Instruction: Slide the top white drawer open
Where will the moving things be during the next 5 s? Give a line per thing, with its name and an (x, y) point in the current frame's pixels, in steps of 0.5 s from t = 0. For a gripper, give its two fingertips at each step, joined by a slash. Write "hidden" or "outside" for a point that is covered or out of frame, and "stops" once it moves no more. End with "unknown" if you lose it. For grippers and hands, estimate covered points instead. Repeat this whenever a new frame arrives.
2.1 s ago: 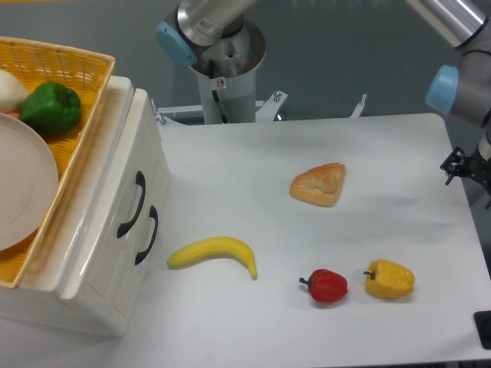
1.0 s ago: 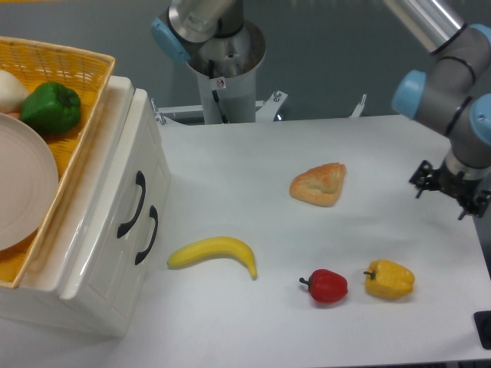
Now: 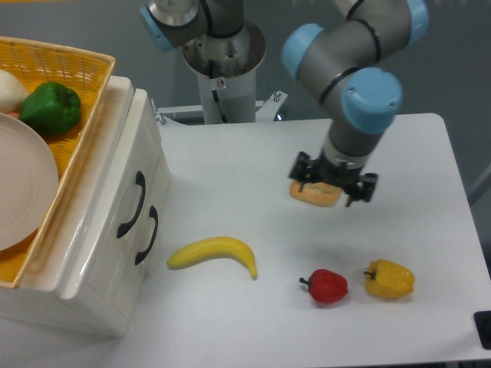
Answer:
gripper: (350, 201)/(306, 187) (283, 204)/(239, 189) (235, 205)/(191, 193) (210, 206)/(164, 193) (191, 209)/(144, 197) (183, 214)/(137, 202) (181, 215)/(135, 203) (176, 217)/(131, 205) (178, 218)/(133, 206) (185, 221)/(139, 209) (186, 221)/(141, 208)

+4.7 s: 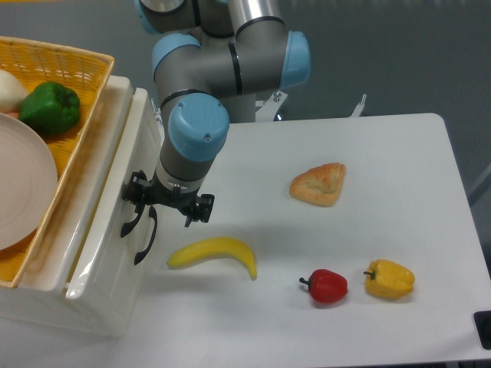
top white drawer: (63, 198) (65, 197) (78, 198) (90, 198) (101, 198) (120, 198) (137, 197) (147, 197) (152, 198) (157, 201) (158, 202)
gripper: (186, 221)/(141, 209) (187, 222)/(142, 208) (198, 222)/(153, 208) (210, 221)/(166, 209) (220, 221)/(176, 208) (242, 220)/(197, 208) (257, 218)/(213, 207) (267, 218)/(222, 206) (270, 219)/(226, 207) (275, 221)/(231, 210) (279, 222)/(236, 211)

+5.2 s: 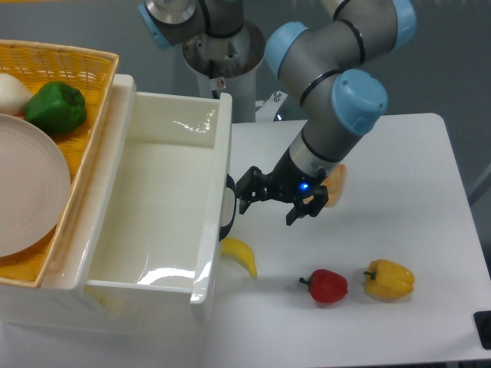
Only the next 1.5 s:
gripper: (284, 221)/(242, 210) (318, 213)/(274, 203) (361, 198)/(316, 188) (377, 201)/(340, 178)

